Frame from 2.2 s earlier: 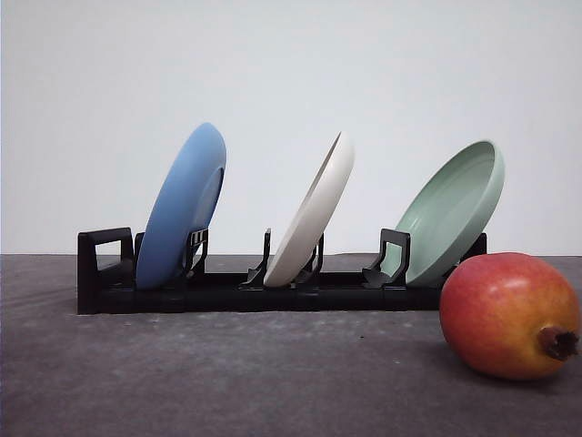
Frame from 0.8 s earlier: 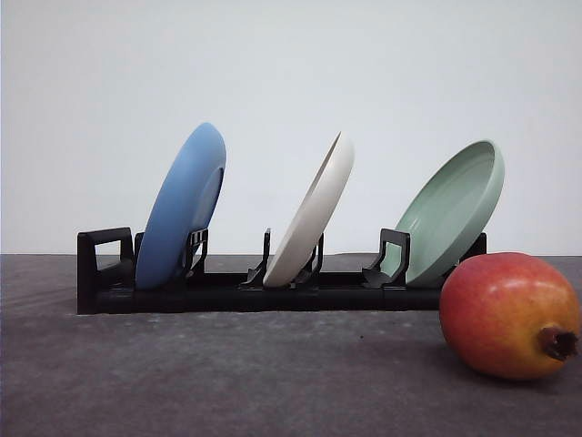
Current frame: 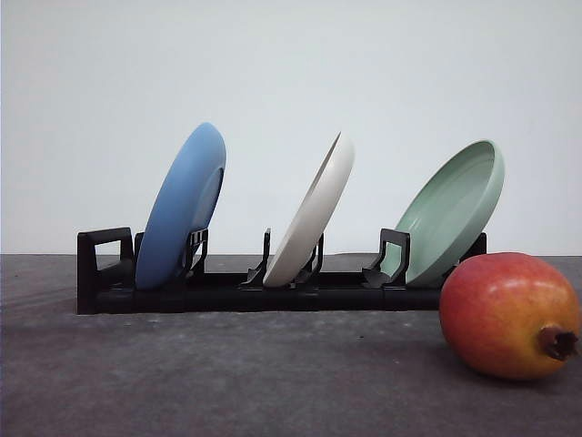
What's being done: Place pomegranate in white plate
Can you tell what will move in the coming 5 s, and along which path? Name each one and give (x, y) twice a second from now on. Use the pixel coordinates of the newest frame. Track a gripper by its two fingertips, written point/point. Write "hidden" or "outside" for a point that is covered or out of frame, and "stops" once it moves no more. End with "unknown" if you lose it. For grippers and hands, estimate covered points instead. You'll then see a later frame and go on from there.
white plate: (309, 210) (309, 210) (309, 210) (309, 210) (309, 209) (317, 114) (228, 60) (210, 197) (235, 327) (242, 356) (244, 363)
left gripper: outside (182, 72)/(236, 9) (280, 131)/(341, 96) (316, 168)/(360, 156) (334, 172)/(352, 172) (347, 41)/(361, 44) outside (296, 196)/(311, 206) (333, 328)/(344, 342) (300, 276)/(383, 293) (257, 192)/(414, 209)

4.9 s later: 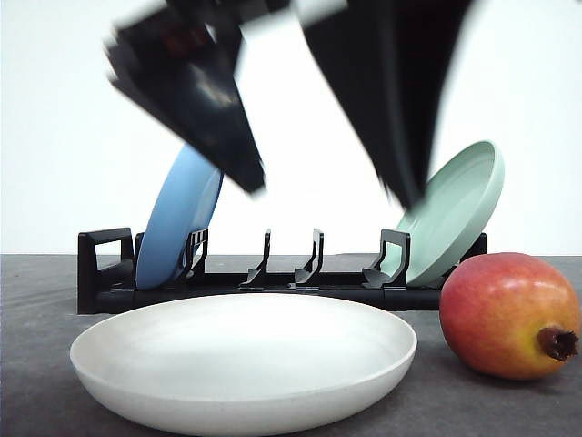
red pomegranate: (509, 316) (509, 316) (509, 316) (455, 263) (400, 210) (260, 293) (263, 305) (262, 309) stops
right gripper: outside (482, 114)/(562, 184) (452, 258)/(547, 293) (399, 231)/(498, 255) (346, 204)/(450, 217) (201, 290)/(314, 300) (198, 257)/(312, 283) (191, 193)/(304, 240) outside outside outside

